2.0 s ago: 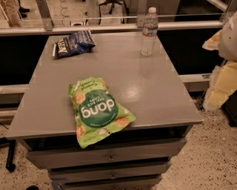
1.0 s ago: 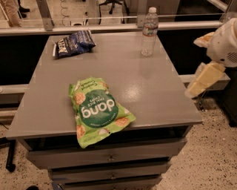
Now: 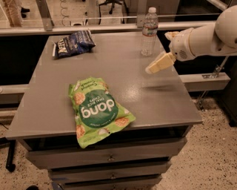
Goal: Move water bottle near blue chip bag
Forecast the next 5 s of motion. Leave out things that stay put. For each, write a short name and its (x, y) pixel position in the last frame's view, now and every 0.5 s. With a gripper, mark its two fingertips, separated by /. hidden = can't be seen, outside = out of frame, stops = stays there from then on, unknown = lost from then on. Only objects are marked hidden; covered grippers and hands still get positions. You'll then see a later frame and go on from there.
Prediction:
clear plastic water bottle: (150, 33) (150, 33) (150, 33) (150, 33) (147, 33) (143, 33) (140, 33) (135, 35) (128, 30) (120, 31) (112, 36)
robot gripper: (147, 71)/(166, 35) (146, 70)/(166, 34) (144, 66)/(166, 31) (141, 56)/(167, 24) (139, 50)/(161, 24) (137, 45)/(153, 27) (134, 40)/(144, 30) (131, 35)/(139, 27) (125, 29)/(133, 22) (116, 29)/(124, 22) (109, 35)/(115, 27)

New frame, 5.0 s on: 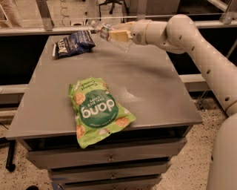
clear plastic water bottle: (112, 36) (103, 43) (96, 47) (91, 49) (88, 50) (85, 51) (84, 47) (86, 54) (88, 61) (87, 60) (85, 59)
robot gripper: (109, 35)/(115, 27) (100, 41)/(105, 33) (94, 46)/(98, 37) (90, 48)/(93, 39) (87, 49)/(90, 40) (84, 50)/(87, 40) (83, 47)/(86, 38) (86, 52)/(89, 32) (88, 58)/(93, 26) (86, 55)/(94, 23) (84, 53)/(95, 19)

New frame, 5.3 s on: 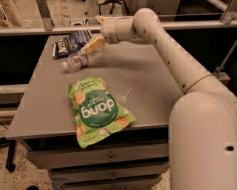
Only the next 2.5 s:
robot gripper: (83, 51)/(96, 17) (83, 50)/(100, 18) (84, 50)/(104, 18) (100, 46)/(118, 12) (121, 46)/(136, 8) (137, 48)/(149, 6)

